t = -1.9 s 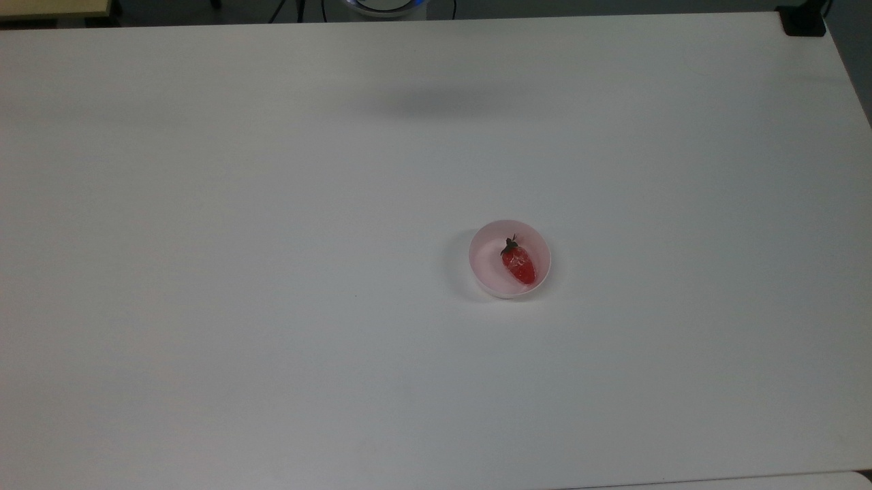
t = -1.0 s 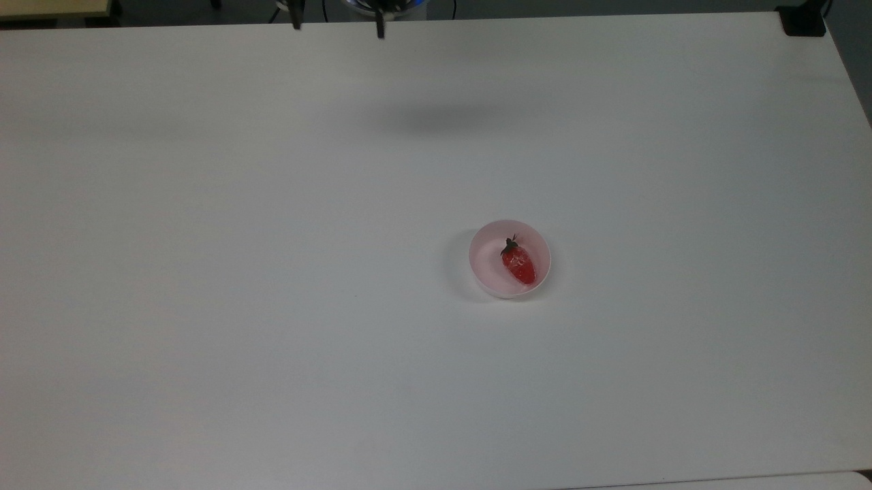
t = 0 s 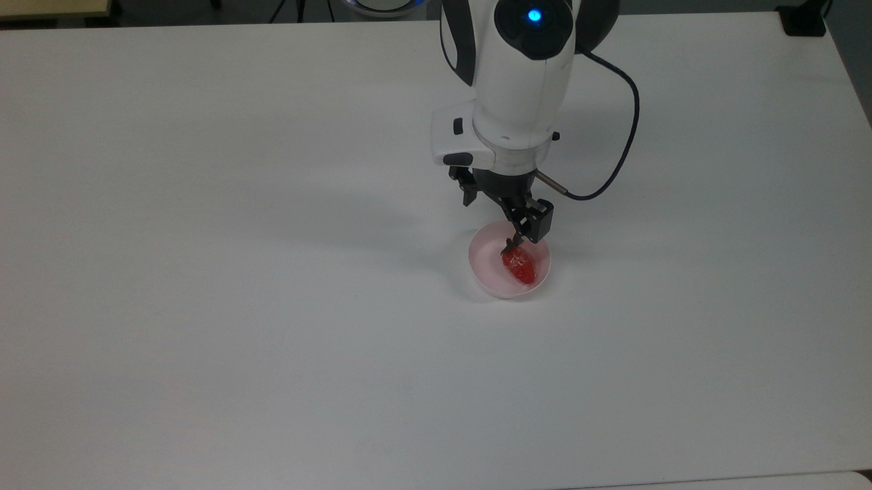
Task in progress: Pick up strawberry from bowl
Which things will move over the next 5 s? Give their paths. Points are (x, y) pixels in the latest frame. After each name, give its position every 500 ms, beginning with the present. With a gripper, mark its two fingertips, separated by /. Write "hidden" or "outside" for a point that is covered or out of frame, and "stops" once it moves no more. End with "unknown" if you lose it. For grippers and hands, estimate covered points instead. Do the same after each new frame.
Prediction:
red strawberry: (518, 261) (519, 263) (519, 259) (516, 251) (515, 247) (515, 246) (516, 245) (515, 247) (511, 251) (514, 253) (499, 245)
black robot gripper: (466, 204)/(514, 244) (478, 233)/(516, 264) (479, 245)/(514, 274) (485, 251)/(512, 272) (487, 251)/(515, 270) (482, 243)/(527, 268) (491, 247)/(532, 262) (499, 250)/(527, 259) (506, 246)/(527, 253) (491, 242)/(532, 254) (470, 244)/(513, 259)

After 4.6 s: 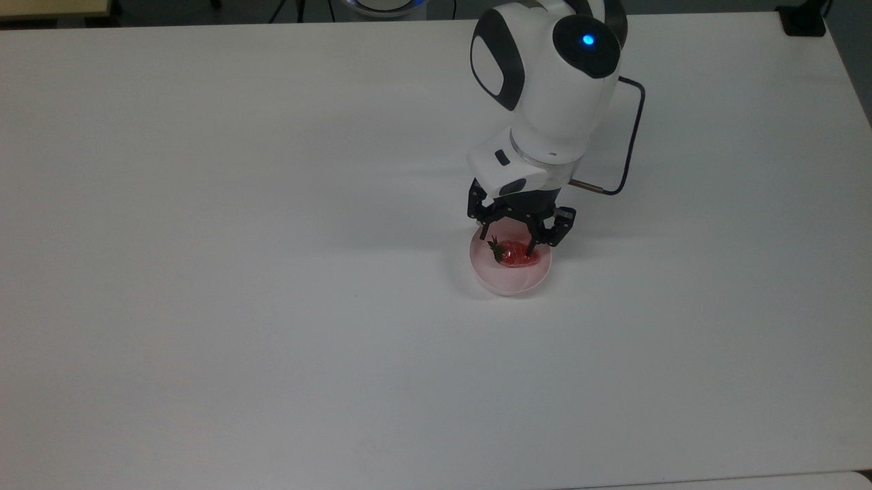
red strawberry: (514, 253) (493, 242) (490, 236) (484, 238) (488, 238) (494, 238) (492, 240) (493, 233) (488, 219) (446, 193) (405, 192)
pink bowl: (511, 256) (496, 246) stops
black robot gripper: (482, 238)/(529, 255) (465, 246)/(507, 261) (480, 254)/(491, 259) (457, 238)/(507, 256) (466, 232)/(512, 250) (478, 230)/(511, 244) (480, 232)/(506, 243) (480, 225)/(508, 235) (476, 210)/(504, 222) (433, 185)/(462, 194) (391, 185)/(420, 192)

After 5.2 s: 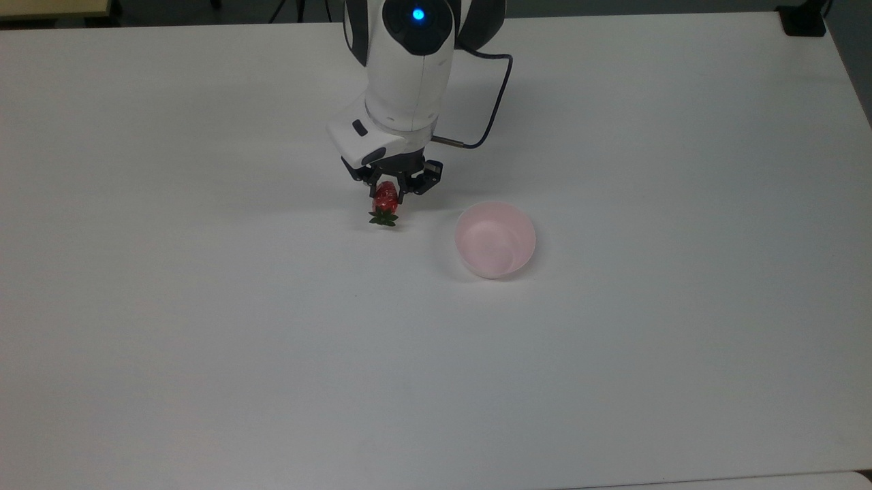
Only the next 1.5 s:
black robot gripper: (372, 196)/(401, 203) (365, 199)/(403, 207) (328, 162)/(395, 183) (305, 117)/(377, 144)

